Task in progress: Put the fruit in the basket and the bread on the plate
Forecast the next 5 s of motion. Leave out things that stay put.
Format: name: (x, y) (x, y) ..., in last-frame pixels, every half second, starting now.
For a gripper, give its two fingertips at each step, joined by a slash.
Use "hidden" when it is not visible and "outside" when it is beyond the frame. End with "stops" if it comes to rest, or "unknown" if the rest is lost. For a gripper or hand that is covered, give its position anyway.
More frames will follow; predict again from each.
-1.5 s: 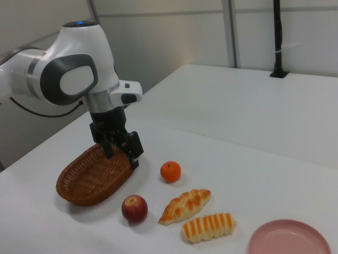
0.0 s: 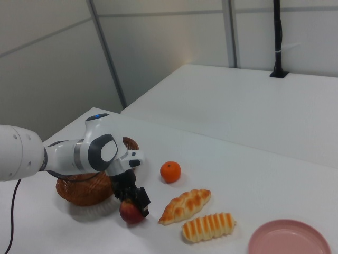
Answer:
red apple: (132, 211) (128, 186) (123, 161) (115, 167) (107, 173) (103, 175) stops
pointed braided bread: (185, 206) (185, 206) (185, 206) (185, 206) (185, 206) (185, 206) (185, 206) (185, 206) (204, 200) (223, 195) (243, 196)
gripper: (146, 215)/(129, 209) (145, 211)/(131, 205) (137, 165)/(123, 159) (96, 174)/(83, 169) (101, 174)/(88, 169) (151, 172)/(142, 161) (180, 185)/(176, 167) (184, 205)/(180, 187) (190, 221)/(183, 206) (203, 206)/(199, 196) (248, 206)/(245, 197)

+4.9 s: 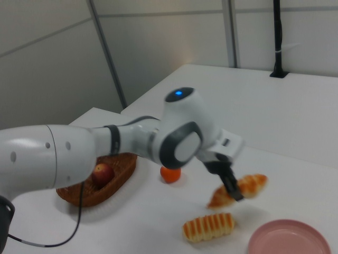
pointed braided bread: (238, 190) (262, 214) (286, 238) (300, 251) stops
orange: (171, 172) (171, 172) (171, 172) (171, 172) (171, 172) (171, 172) (171, 172) (171, 172) (171, 172) (170, 170) (160, 167)
gripper: (236, 196)/(233, 188) outside/(284, 250) outside/(289, 243) outside/(285, 235) (253, 207)/(238, 187) (187, 173)/(175, 160) (167, 175)/(155, 163) (171, 174)/(159, 163) (171, 175)/(159, 164) (174, 177)/(163, 168) (171, 159)/(161, 150)

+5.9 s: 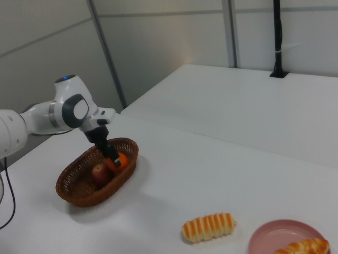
orange: (117, 161) (121, 157) (126, 153) hidden hidden hidden (126, 153) hidden hidden hidden (126, 153)
striped bread roll: (209, 227) (209, 227) (209, 227) (209, 227) (209, 227) (214, 228) (227, 228) (257, 217) (267, 224) (277, 232) (283, 237)
gripper: (117, 165)/(108, 158) (120, 163)/(110, 154) (164, 164)/(157, 151) (196, 198)/(189, 180) (204, 221)/(196, 201) (208, 234)/(199, 215) (231, 235)/(225, 224) (258, 219)/(255, 212) (273, 243)/(269, 235) (293, 245)/(279, 222) (270, 219)/(252, 198)

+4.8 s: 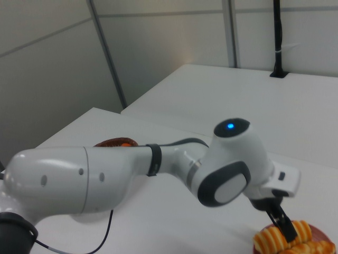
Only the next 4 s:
gripper: (290, 239)/(272, 214) (195, 175)/(177, 160) (145, 155)/(124, 145) (146, 157)/(126, 147) (147, 157)/(126, 147) (148, 158)/(127, 147) (151, 159)/(130, 148) (153, 160)/(133, 149) (155, 162)/(135, 151)

